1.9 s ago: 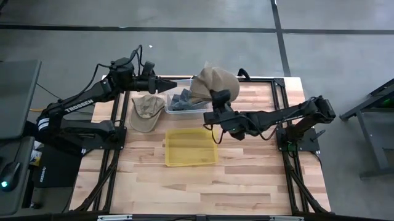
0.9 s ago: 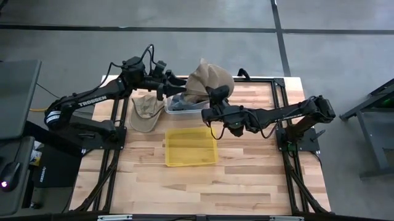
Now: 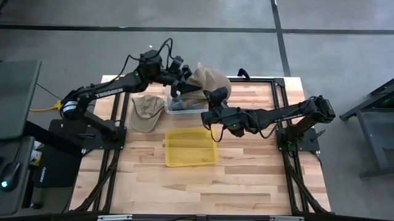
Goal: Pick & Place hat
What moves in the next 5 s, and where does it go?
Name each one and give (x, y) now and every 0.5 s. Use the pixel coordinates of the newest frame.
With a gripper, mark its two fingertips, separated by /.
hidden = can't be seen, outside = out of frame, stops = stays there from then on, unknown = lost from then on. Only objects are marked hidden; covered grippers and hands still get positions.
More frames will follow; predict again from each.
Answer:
beige baseball cap: (207, 85) (207, 87) (206, 88) (205, 89) (204, 91) (202, 94) (198, 97) (194, 105) (193, 109) stops
robot's left gripper: (204, 82)/(202, 88) (211, 86)/(209, 91) (210, 89)/(209, 91) (209, 91)/(209, 91) (209, 92)/(209, 92) (207, 92)/(207, 92) (202, 95)/(202, 95) (198, 104)/(198, 104) (198, 109)/(198, 109) stops
robot's right gripper: (204, 92)/(204, 92) (203, 92)/(203, 92) (202, 94)/(202, 94) (203, 94)/(203, 94) (204, 97)/(205, 93) (207, 102)/(209, 96) (212, 107)/(217, 99) (217, 100)/(225, 91) (214, 108)/(216, 99) (215, 107)/(216, 98) (211, 111)/(208, 105)

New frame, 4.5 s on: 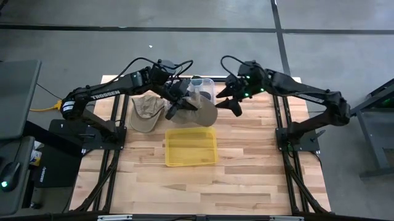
beige baseball cap: (192, 110) (192, 110) (193, 110) (193, 110) (193, 110) (193, 110) (193, 108) (196, 103) (197, 99) (199, 99) (192, 109)
robot's left gripper: (197, 110)/(197, 110) (197, 109)/(197, 109) (198, 109)/(198, 109) (198, 109)/(198, 109) (198, 109)/(197, 110) (198, 104)/(196, 114) (191, 89)/(191, 101) (173, 90)/(174, 101) (165, 97)/(167, 107) (158, 105)/(158, 113) (155, 104)/(155, 113)
robot's right gripper: (215, 107)/(216, 98) (211, 111)/(208, 105) (208, 117)/(204, 111) (206, 117)/(205, 116) (204, 120)/(204, 120) (204, 118)/(204, 118) (204, 116)/(204, 116) (209, 111)/(209, 111) (212, 111)/(212, 111) (214, 113)/(214, 113) (206, 122)/(206, 122)

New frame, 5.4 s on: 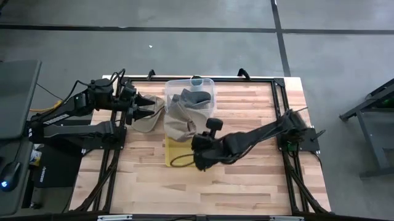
beige baseball cap: (185, 122) (191, 133) (195, 141) (191, 146) stops
robot's left gripper: (155, 104)/(155, 113) (155, 106)/(154, 114) (155, 106)/(154, 113) (155, 106)/(154, 113) (155, 105)/(155, 113) (155, 105)/(155, 113) (148, 105)/(150, 112) (139, 101)/(148, 106) (146, 100)/(154, 103) (140, 98)/(148, 97) (133, 100)/(142, 98)
robot's right gripper: (199, 135)/(199, 135) (205, 146)/(206, 146) (205, 152)/(205, 152) (201, 153)/(201, 151) (197, 159)/(197, 154) (197, 162)/(197, 153) (198, 150)/(198, 141) (206, 124)/(209, 115) (220, 108)/(224, 100) (232, 104)/(234, 97) (234, 102)/(235, 94)

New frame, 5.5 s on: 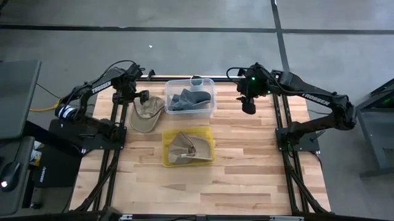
beige baseball cap: (147, 113) (147, 113) (147, 113) (147, 113) (148, 113) (149, 113) (150, 113) (149, 112) (147, 110) (147, 105) (148, 94)
robot's left gripper: (130, 105)/(143, 104) (133, 105)/(145, 105) (133, 108)/(145, 105) (133, 112)/(145, 109) (135, 112)/(143, 110) (138, 111)/(139, 111) (139, 111)/(139, 111) (138, 109)/(138, 109) (136, 105)/(136, 105) (134, 101)/(134, 101) (136, 93)/(136, 93)
robot's right gripper: (236, 99)/(237, 92) (237, 99)/(238, 91) (237, 99)/(238, 91) (237, 99)/(238, 91) (237, 99)/(238, 91) (237, 99)/(238, 91) (237, 99)/(238, 91) (237, 99)/(238, 91) (237, 99)/(238, 91) (234, 99)/(236, 92) (209, 90)/(211, 85)

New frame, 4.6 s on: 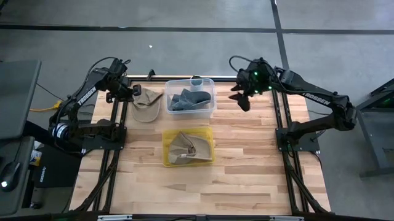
beige baseball cap: (147, 104) (148, 91) (149, 80) (149, 69) (150, 59) (151, 55) (152, 51) (153, 50) (154, 51) (155, 50) (157, 50)
robot's left gripper: (133, 101)/(133, 101) (136, 91)/(136, 91) (135, 81)/(135, 81) (138, 74)/(138, 74) (141, 64)/(141, 64) (142, 57)/(142, 57) (143, 57)/(143, 57) (144, 58)/(144, 58) (145, 60)/(145, 60) (145, 61)/(145, 61) (146, 64)/(146, 64)
robot's right gripper: (229, 98)/(230, 92) (205, 87)/(208, 83) (189, 81)/(191, 80) (185, 77)/(188, 76) (182, 76)/(186, 74) (172, 74)/(177, 69) (166, 69)/(172, 64) (166, 63)/(171, 58) (168, 61)/(168, 61) stops

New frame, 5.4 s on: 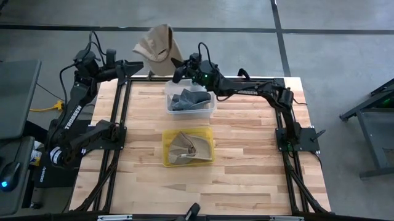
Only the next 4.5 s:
beige baseball cap: (159, 50) (171, 45) (179, 52) (184, 74) (189, 101) (188, 116) (188, 130) (187, 143) (187, 145) (188, 148)
robot's left gripper: (144, 63)/(144, 65) (138, 69)/(139, 75) (129, 78)/(134, 83) (123, 85)/(128, 90) (122, 90)/(127, 94) stops
robot's right gripper: (172, 58)/(172, 58) (184, 50)/(184, 50) (194, 55)/(194, 55) (195, 71)/(195, 71) (199, 95)/(199, 94) (199, 122)/(199, 122) (192, 134)/(192, 134) (195, 137)/(195, 137) (196, 142)/(196, 142) (195, 146)/(195, 146)

